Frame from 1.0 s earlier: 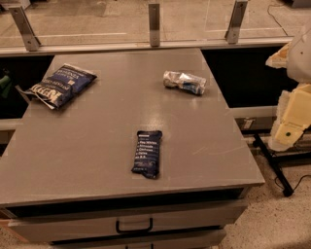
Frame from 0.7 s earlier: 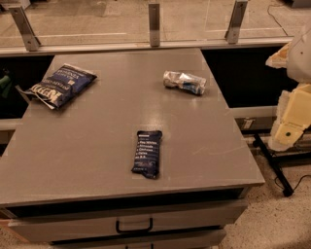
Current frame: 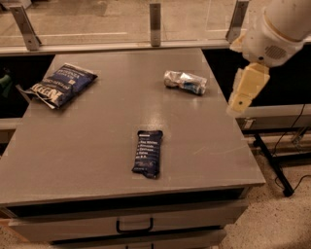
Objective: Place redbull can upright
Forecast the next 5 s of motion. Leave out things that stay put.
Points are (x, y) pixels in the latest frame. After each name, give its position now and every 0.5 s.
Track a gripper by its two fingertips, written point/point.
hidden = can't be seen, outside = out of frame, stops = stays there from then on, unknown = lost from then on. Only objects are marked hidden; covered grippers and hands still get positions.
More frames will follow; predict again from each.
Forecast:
silver and blue Red Bull can: (185, 83) (185, 83) (185, 83) (185, 83) (185, 82) (183, 79) (178, 70) (175, 55) (172, 46) (172, 50) (172, 57)
robot gripper with yellow fingers: (232, 113)/(231, 47) (210, 105)/(212, 50) (187, 97)/(192, 53) (172, 91)/(179, 58) (171, 88)/(177, 67) (168, 83)/(174, 70) (163, 71)/(169, 58) (158, 55)/(162, 41) (158, 45)/(163, 30) (161, 49)/(166, 34) (164, 55)/(169, 39)

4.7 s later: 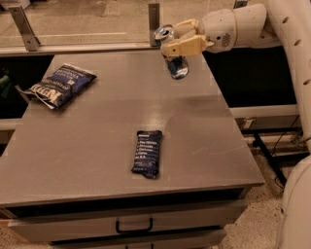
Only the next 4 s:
silver and blue Red Bull can: (172, 52) (173, 59) (173, 67) (173, 76) (172, 82) (171, 86) stops
robot gripper with yellow fingers: (162, 50)/(168, 35) (166, 57)/(170, 42) (168, 65)/(172, 49) (168, 75)/(172, 59) (168, 82)/(171, 66) (173, 91)/(170, 67) (189, 107)/(165, 62) (206, 93)/(193, 49) (224, 79)/(220, 36)

